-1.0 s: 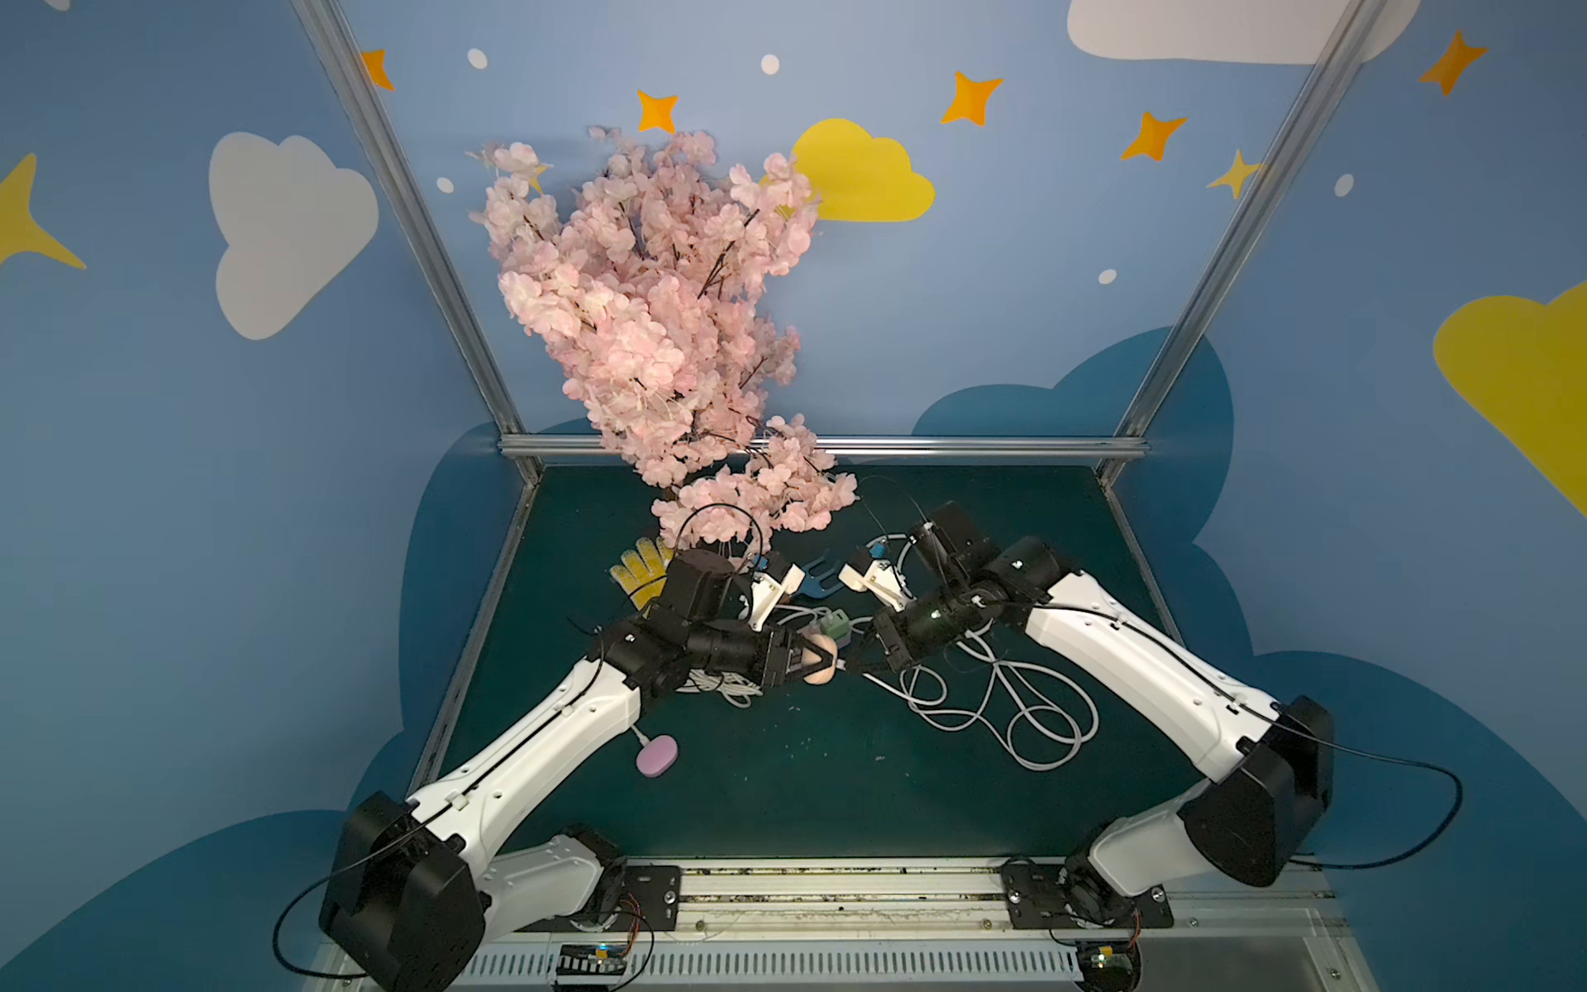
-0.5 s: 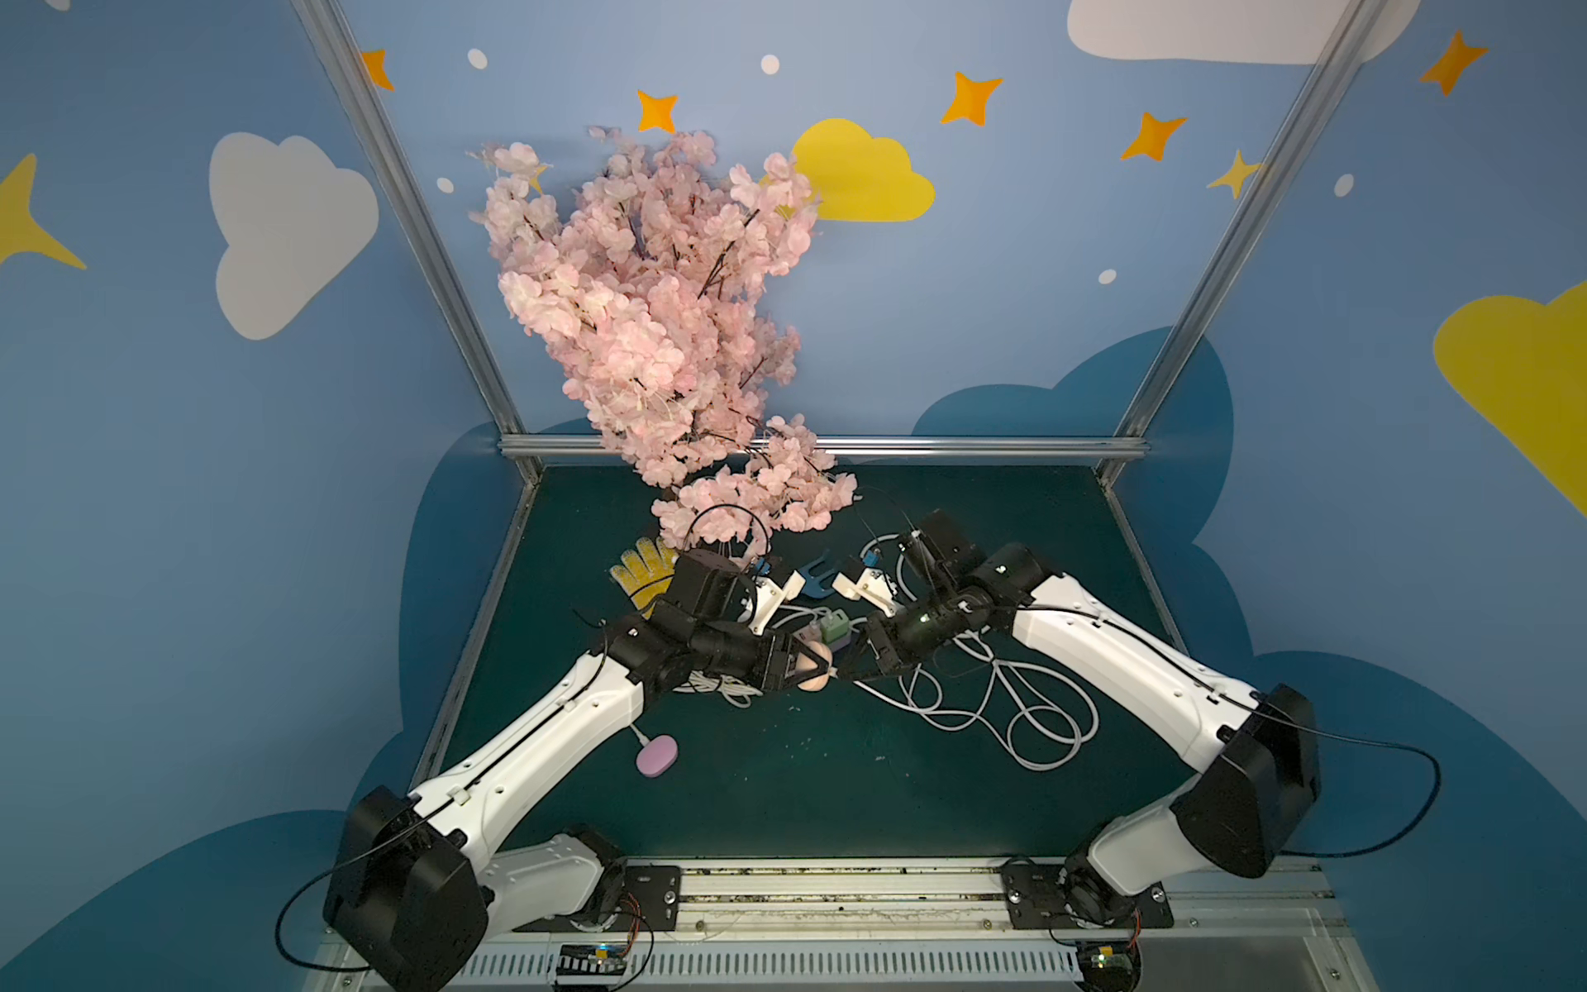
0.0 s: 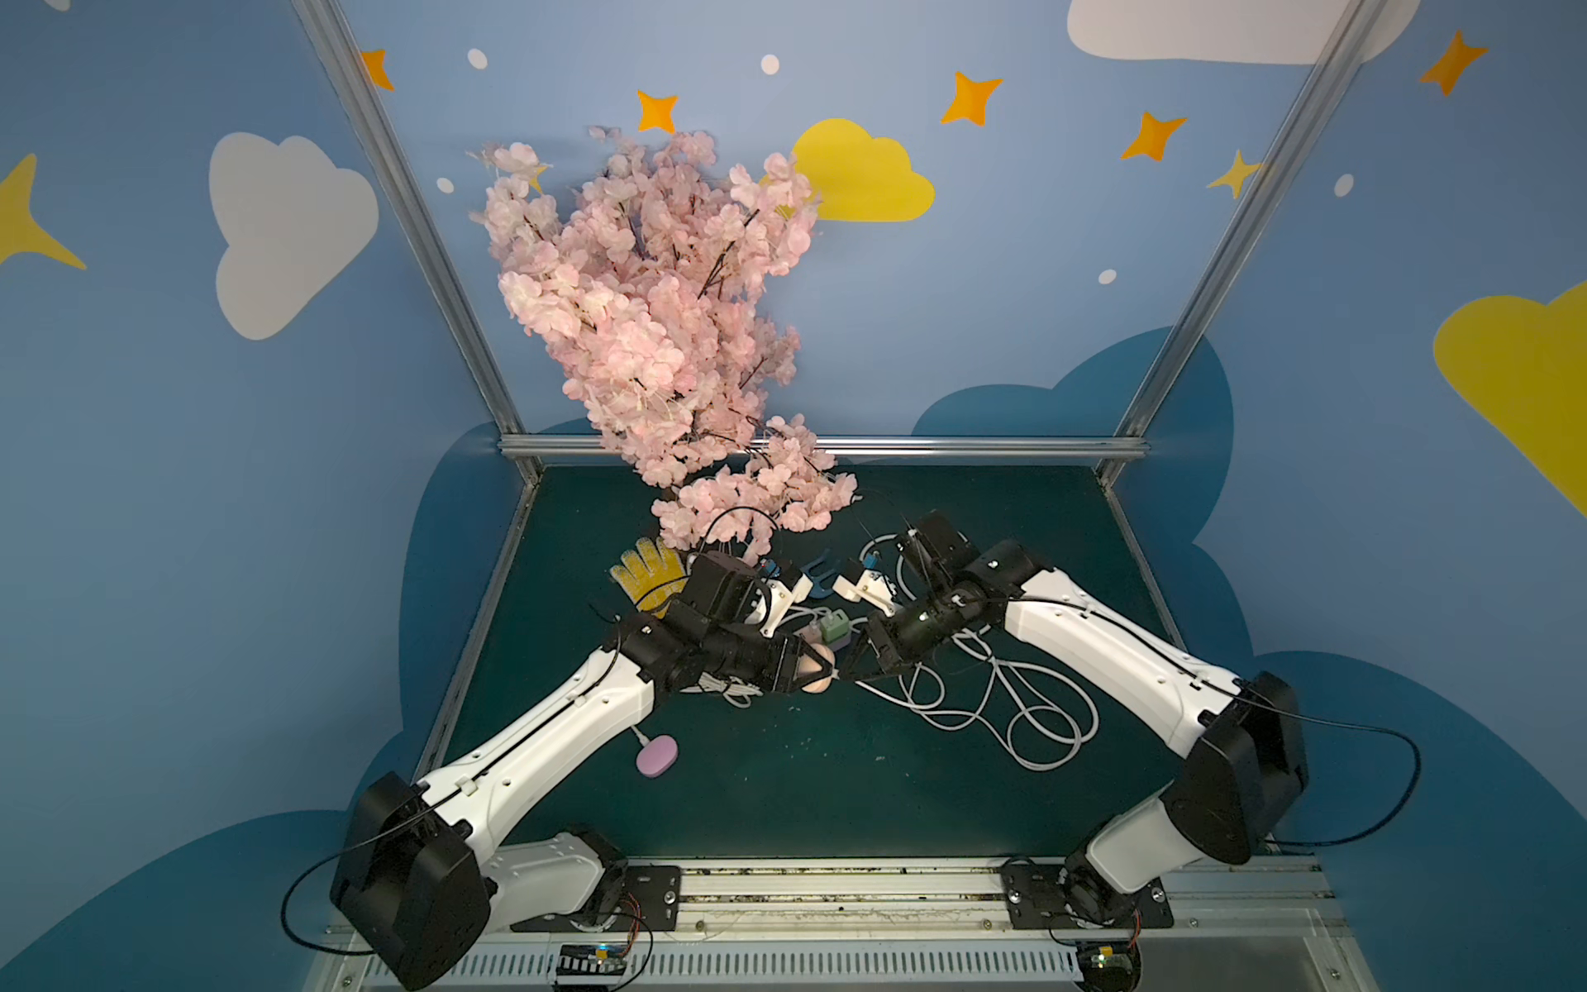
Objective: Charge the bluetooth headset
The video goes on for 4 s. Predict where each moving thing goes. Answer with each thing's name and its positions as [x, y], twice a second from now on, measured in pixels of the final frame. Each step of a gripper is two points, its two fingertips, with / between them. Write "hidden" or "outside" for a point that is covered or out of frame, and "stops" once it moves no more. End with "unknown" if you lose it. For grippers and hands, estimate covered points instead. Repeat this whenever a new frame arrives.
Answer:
peach oval earbud case: [816, 667] [818, 665] [816, 702] stops
left gripper: [828, 667]/[823, 675] [833, 665]/[826, 672] [826, 709]/[808, 702] [828, 719]/[806, 709] [841, 719]/[801, 707] [798, 668]/[776, 659] [701, 646]/[632, 649] [659, 639]/[560, 655] [670, 629]/[576, 635]
right gripper: [841, 677]/[841, 667] [836, 670]/[838, 660] [920, 613]/[920, 598] [937, 615]/[937, 600] [940, 613]/[940, 595] [961, 605]/[961, 586] [978, 629]/[987, 611] [999, 639]/[1084, 634] [1011, 629]/[1103, 628]

